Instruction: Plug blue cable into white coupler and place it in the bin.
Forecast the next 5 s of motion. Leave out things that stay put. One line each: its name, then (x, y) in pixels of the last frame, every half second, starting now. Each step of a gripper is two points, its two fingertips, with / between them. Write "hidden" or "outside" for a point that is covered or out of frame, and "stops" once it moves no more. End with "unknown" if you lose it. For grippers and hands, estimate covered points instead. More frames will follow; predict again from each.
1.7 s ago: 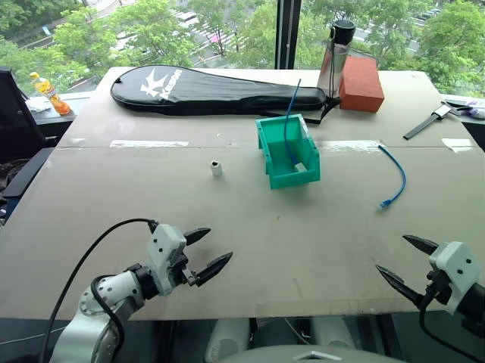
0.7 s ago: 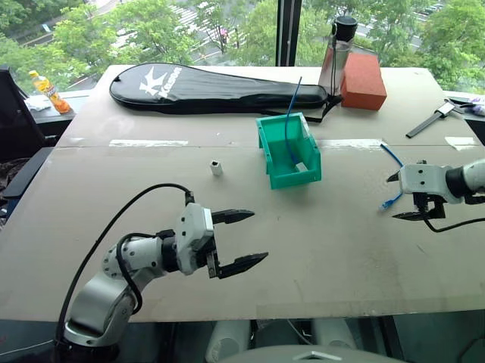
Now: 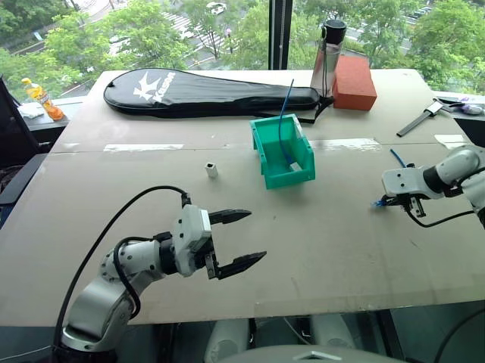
blue network cable: (399, 181) (370, 185) (341, 189) (329, 191) (332, 193) (342, 188) (351, 172) (350, 171) stops
left gripper: (252, 213)/(267, 252) (252, 206)/(267, 242) (252, 199)/(267, 233) (273, 194)/(285, 223) (294, 204)/(301, 221) (306, 200)/(309, 206) (311, 183)/(314, 191) (308, 183)/(311, 191) (267, 172)/(275, 187) (226, 162)/(238, 179) (202, 158)/(212, 174)
right gripper: (381, 199)/(382, 203) (354, 195)/(354, 213) (326, 191)/(326, 223) (342, 199)/(328, 235) (366, 211)/(341, 239) (356, 210)/(333, 221) (331, 191)/(320, 192) (310, 176)/(308, 182) (309, 179)/(307, 184) (309, 181)/(307, 185) (309, 184)/(307, 189)

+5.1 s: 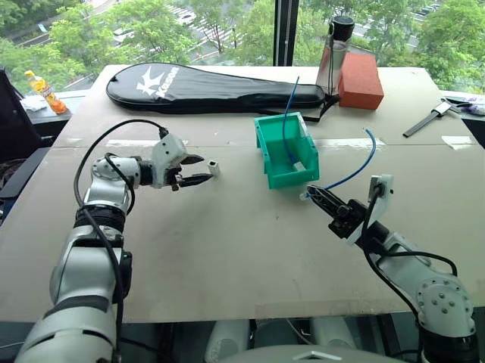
blue network cable: (350, 170) (354, 172) (357, 174) (360, 175) (361, 176) (344, 168) (317, 154) (295, 144) (284, 144) (272, 148) (266, 152)
white cable coupler: (216, 168) (216, 168) (216, 168) (216, 167) (216, 165) (233, 175) (262, 194) (279, 205) stops
left gripper: (205, 159)/(214, 175) (205, 156)/(217, 175) (205, 153)/(221, 175) (207, 152)/(223, 174) (214, 157)/(224, 171) (237, 172)/(242, 181) (266, 191)/(271, 202) (283, 201)/(288, 213) stops
right gripper: (309, 185)/(307, 190) (312, 187)/(310, 192) (314, 189)/(312, 193) (315, 190)/(314, 195) (316, 191)/(314, 196) (309, 191)/(307, 196) (297, 191)/(294, 196) (285, 190)/(281, 196) (280, 188)/(277, 195) (278, 189)/(275, 196) (276, 192)/(274, 199)

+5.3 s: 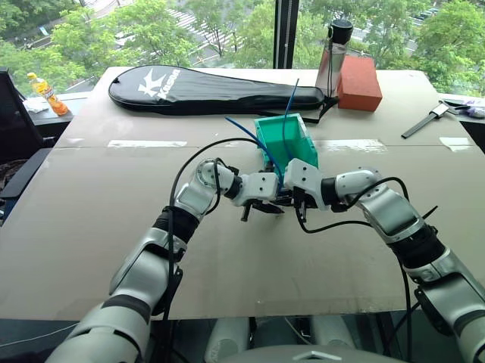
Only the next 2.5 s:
blue network cable: (266, 151) (264, 155) (260, 151) (244, 122) (253, 103) (256, 119)
white cable coupler: (276, 203) (274, 205) (276, 202) (280, 167) (293, 142) (293, 155)
left gripper: (280, 200)/(285, 212) (277, 201)/(281, 213) (280, 198)/(284, 209) (287, 169)/(292, 173) (300, 136)/(304, 139) (289, 129)/(294, 134)
right gripper: (274, 194)/(271, 201) (271, 195)/(269, 203) (289, 166)/(274, 197) (352, 200)/(326, 225) (382, 204)/(351, 227) (380, 197)/(349, 222)

